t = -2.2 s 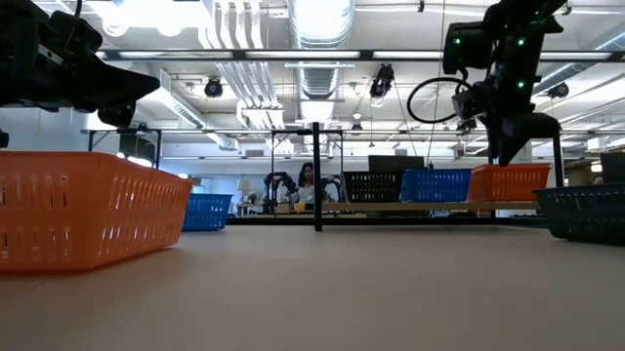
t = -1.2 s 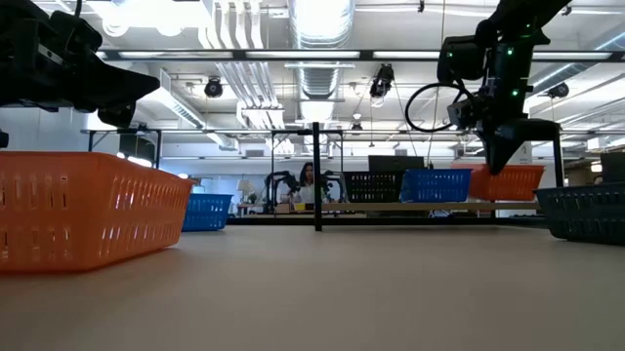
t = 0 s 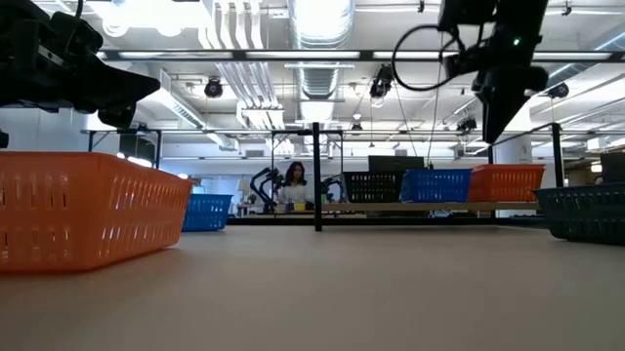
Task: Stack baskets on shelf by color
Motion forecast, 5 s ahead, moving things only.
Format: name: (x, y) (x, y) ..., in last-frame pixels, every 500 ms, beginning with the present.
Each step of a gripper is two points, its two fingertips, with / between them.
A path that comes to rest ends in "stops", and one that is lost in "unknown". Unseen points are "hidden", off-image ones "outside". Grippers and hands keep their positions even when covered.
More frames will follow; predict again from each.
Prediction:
black plastic basket: (592, 214) (592, 214) (592, 214) (592, 214) (587, 208) (501, 177) (396, 151) (377, 157) (375, 172) (374, 183) (374, 183)
robot's right gripper: (488, 142)/(486, 141) (522, 113)/(524, 116) outside outside outside (431, 78)/(431, 79) (359, 121)/(359, 121) (358, 151)/(358, 151) (358, 158)/(358, 157) (355, 143)/(354, 143) (394, 132)/(392, 135)

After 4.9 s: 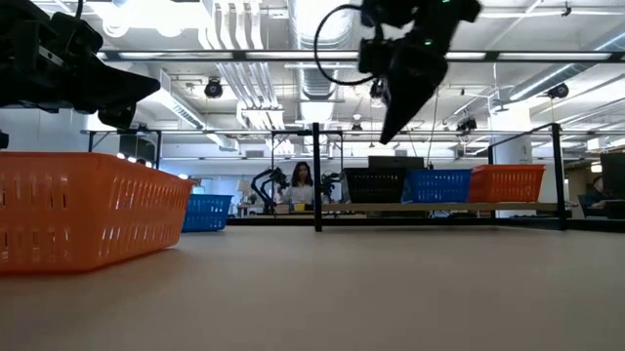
blue plastic basket: hidden hidden hidden hidden hidden hidden (546, 118) (428, 81) (428, 119) (429, 153) (434, 166)
robot's right gripper: (382, 138)/(381, 141) (522, 72)/(517, 78) outside outside outside outside outside (428, 79)/(428, 79) (420, 133)/(420, 132) (425, 144)/(425, 144) (438, 153)/(435, 150)

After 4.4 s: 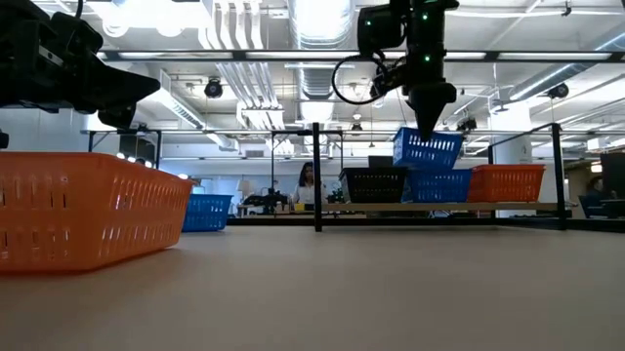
blue plastic basket: (428, 150) (433, 164) (437, 177) (439, 182) (439, 182) (439, 182) (439, 182) (439, 182) (439, 182) hidden hidden
orange plastic basket: (83, 210) (83, 210) (83, 210) (83, 210) (83, 210) (83, 210) (83, 210) (83, 210) (212, 199) (297, 169) (324, 152)
robot's left gripper: (151, 87)/(151, 87) (151, 87)/(151, 87) (151, 87)/(151, 87) (151, 87)/(151, 87) (138, 1)/(138, 1) (190, 5)/(190, 5) outside (34, 112)/outside (111, 76)/(105, 75) outside outside
robot's right gripper: (424, 143)/(424, 143) (438, 154)/(436, 151) (418, 118)/(418, 116) (474, 62)/(470, 65) (483, 73)/(480, 76) outside outside outside outside outside (567, 25)/(495, 1)

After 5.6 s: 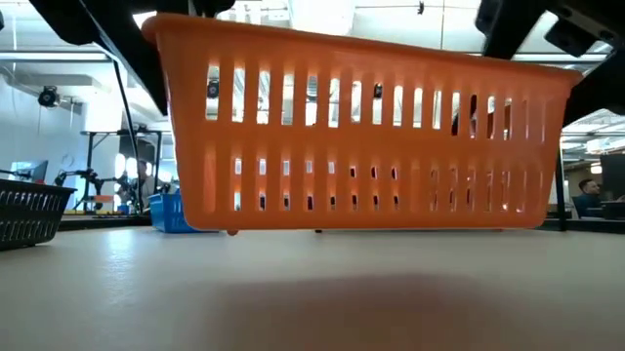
orange plastic basket: (359, 133) (439, 120) (453, 136) (465, 114) (481, 137) (487, 151) (492, 152) (493, 151) (495, 150) (495, 155) (495, 159)
robot's left gripper: outside outside (319, 36)/(315, 36) (321, 39)/(321, 39) (323, 58)/(323, 58) stops
robot's right gripper: (479, 123)/(449, 103) (552, 155)/(549, 154) (543, 159)/(543, 159) (480, 101)/(480, 101) (497, 136)/(497, 136) (508, 151)/(508, 151) (509, 151)/(506, 150) (511, 147)/(506, 145) (509, 139)/(509, 139) (516, 142)/(516, 142) (518, 136)/(512, 134)

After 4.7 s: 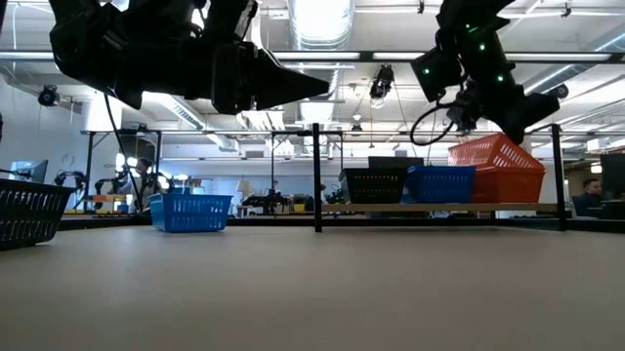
orange plastic basket: (495, 159) (495, 159) (495, 159) (503, 159) (505, 158) (507, 158) (510, 157) (509, 164) (509, 171) (509, 178) (509, 180)
robot's right gripper: (519, 145)/(519, 145) (504, 123)/(499, 120) (485, 137)/(492, 136) (475, 153)/(482, 153) (483, 149)/(484, 149) (489, 148)/(489, 148) (494, 152)/(494, 152) (492, 158)/(492, 157) (492, 168)/(492, 168) (471, 165)/(474, 165) (492, 159)/(498, 158)

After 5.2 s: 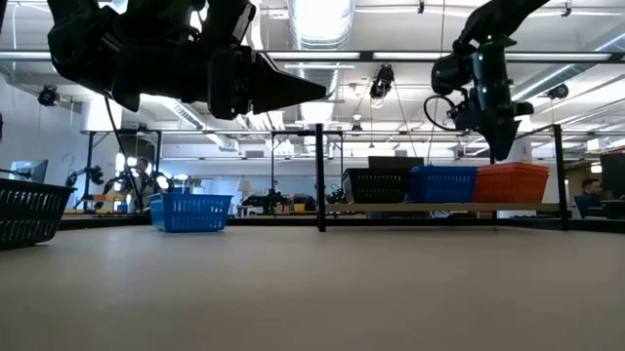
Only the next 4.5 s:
blue plastic basket: (190, 213) (190, 213) (190, 213) (190, 213) (190, 213) (190, 213) (190, 213) (190, 213) (257, 176) (447, 144)
robot's left gripper: (321, 67)/(321, 67) (321, 66)/(321, 66) (321, 66)/(321, 66) (321, 67)/(321, 67) (320, 68)/(320, 68) (257, 124)/(257, 125) (183, 163)/(183, 163) (190, 207)/(191, 210) (224, 134)/(224, 133) (429, 88)/(429, 88)
robot's right gripper: (502, 162)/(504, 162) (494, 169)/(494, 169) (481, 165)/(481, 165) (483, 178)/(483, 178) (471, 160)/(471, 160) (433, 117)/(433, 117) (423, 111)/(423, 111) (404, 134)/(404, 134) (448, 120)/(448, 120) (503, 88)/(503, 88)

